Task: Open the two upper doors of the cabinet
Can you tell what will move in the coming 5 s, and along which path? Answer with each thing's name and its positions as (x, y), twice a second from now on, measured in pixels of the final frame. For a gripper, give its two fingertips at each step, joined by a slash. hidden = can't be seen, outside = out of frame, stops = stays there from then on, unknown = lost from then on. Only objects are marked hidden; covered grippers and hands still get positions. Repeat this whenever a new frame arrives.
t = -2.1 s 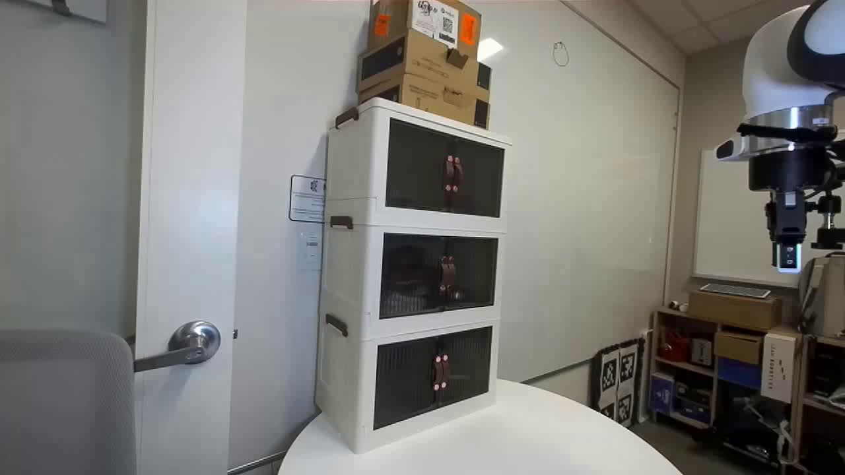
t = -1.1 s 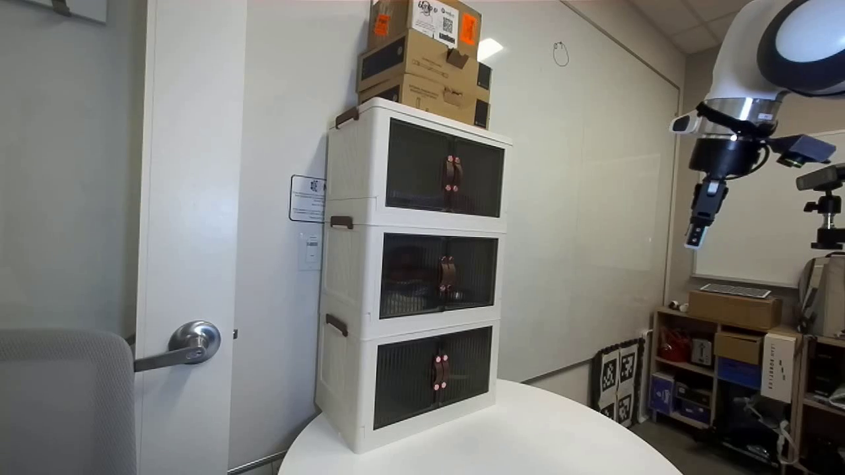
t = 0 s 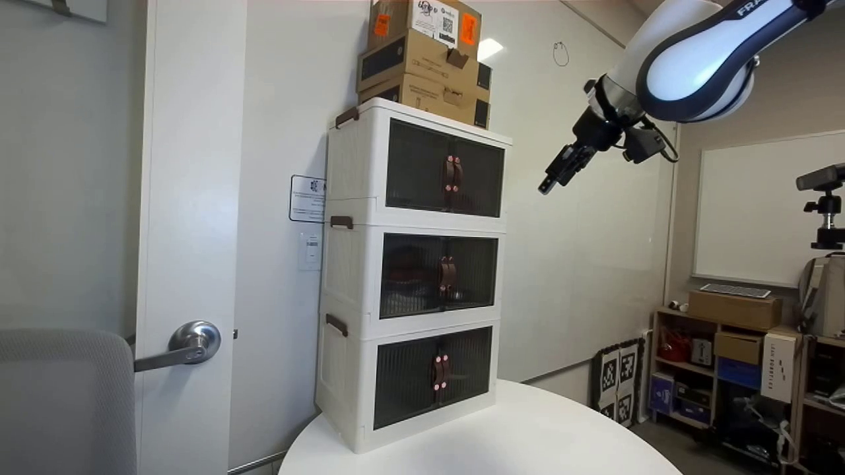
gripper: (558, 183)/(541, 192) (527, 166)/(506, 172) (520, 151)/(497, 154) (525, 152)/(501, 154) (523, 146)/(498, 145) (511, 163)/(486, 162) (499, 168)/(474, 168) (487, 168)/(462, 169) (479, 164)/(453, 166) (473, 171)/(446, 173) (470, 176)/(443, 180)

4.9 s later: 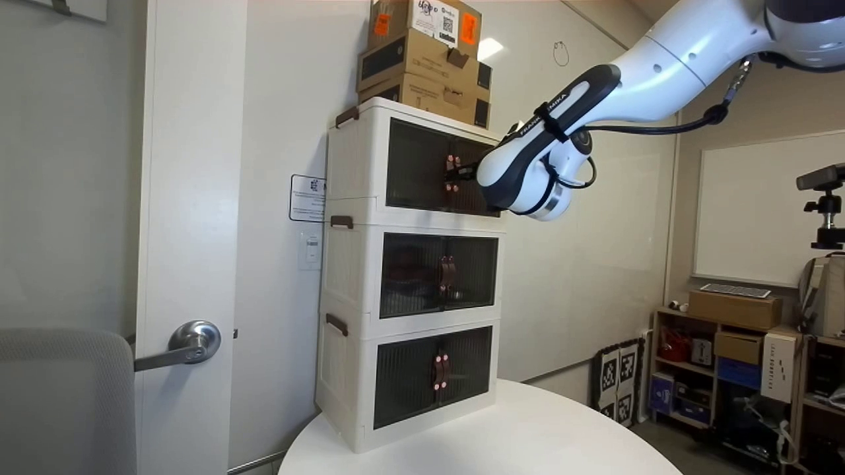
gripper: (471, 176)/(444, 179) (461, 173)/(435, 176) (451, 172)/(434, 174) (443, 174)/(440, 174) (443, 173)/(441, 173) (448, 171)/(445, 172) (451, 167)/(448, 168) (447, 162)/(431, 162) (434, 153)/(405, 149) (424, 149)/(394, 143) (420, 148)/(391, 142)

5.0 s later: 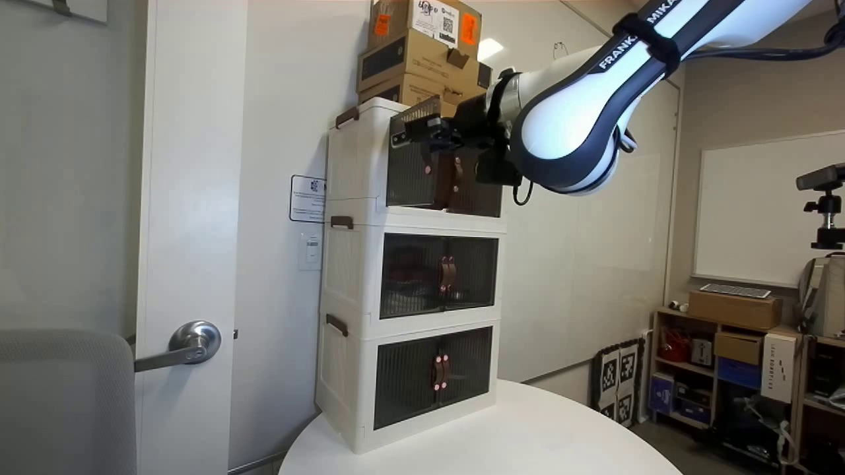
gripper: (420, 148)/(391, 142) (427, 146)/(400, 139) (444, 88)/(417, 82) (465, 84)/(440, 81) (519, 112)/(495, 113) (512, 136)/(488, 138) (490, 159)/(467, 161) (483, 168)/(459, 170) (475, 169)/(451, 170) (462, 174)/(444, 174) (454, 177)/(449, 177)

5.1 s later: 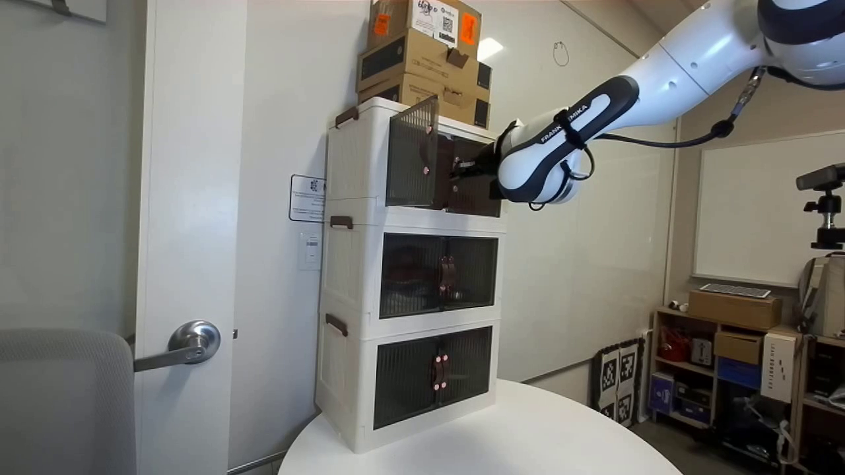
dark translucent cabinet door: (477, 178) (478, 178) (484, 178) (493, 178) (506, 178) (518, 178) stops
gripper: (454, 177)/(449, 177) (456, 176)/(453, 176) (467, 175)/(464, 175) (486, 174)/(480, 174) (536, 164)/(513, 165) (580, 148)/(547, 150) (611, 131)/(575, 133) (597, 125)/(562, 124) (553, 101)/(524, 90) (538, 128)/(513, 109) (556, 167)/(530, 151)

